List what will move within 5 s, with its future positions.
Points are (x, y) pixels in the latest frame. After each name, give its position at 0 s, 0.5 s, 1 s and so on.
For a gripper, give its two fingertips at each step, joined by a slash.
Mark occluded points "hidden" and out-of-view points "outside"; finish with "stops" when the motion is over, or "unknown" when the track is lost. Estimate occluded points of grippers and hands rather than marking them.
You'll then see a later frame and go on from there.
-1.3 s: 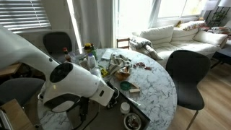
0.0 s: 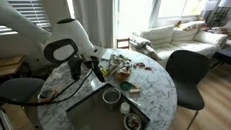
translucent plastic cup: (96, 79) (96, 79) (96, 79) (96, 79) (96, 79) (96, 79) (97, 79) (97, 74) (98, 72) (95, 64) (80, 64)
gripper: (103, 82)/(98, 73) (97, 72)/(91, 66) (94, 70)/(88, 64) (89, 69)/(84, 65) (90, 73)/(87, 69) (95, 75)/(93, 72) (98, 76)/(97, 75) (97, 75)/(97, 74) (99, 71)/(98, 71) (98, 62)/(98, 62) (77, 62)/(77, 62)

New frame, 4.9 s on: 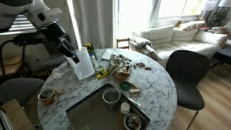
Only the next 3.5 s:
translucent plastic cup: (81, 64) (78, 65) (79, 83) (85, 96) (88, 101) (88, 111) (86, 114) (84, 114)
gripper: (79, 62)/(79, 62) (75, 63)/(75, 63) (74, 84)/(75, 84) (81, 100)/(81, 99) (83, 108)/(84, 107) (82, 116)/(85, 111) (79, 116)/(89, 101) (72, 97)/(88, 81)

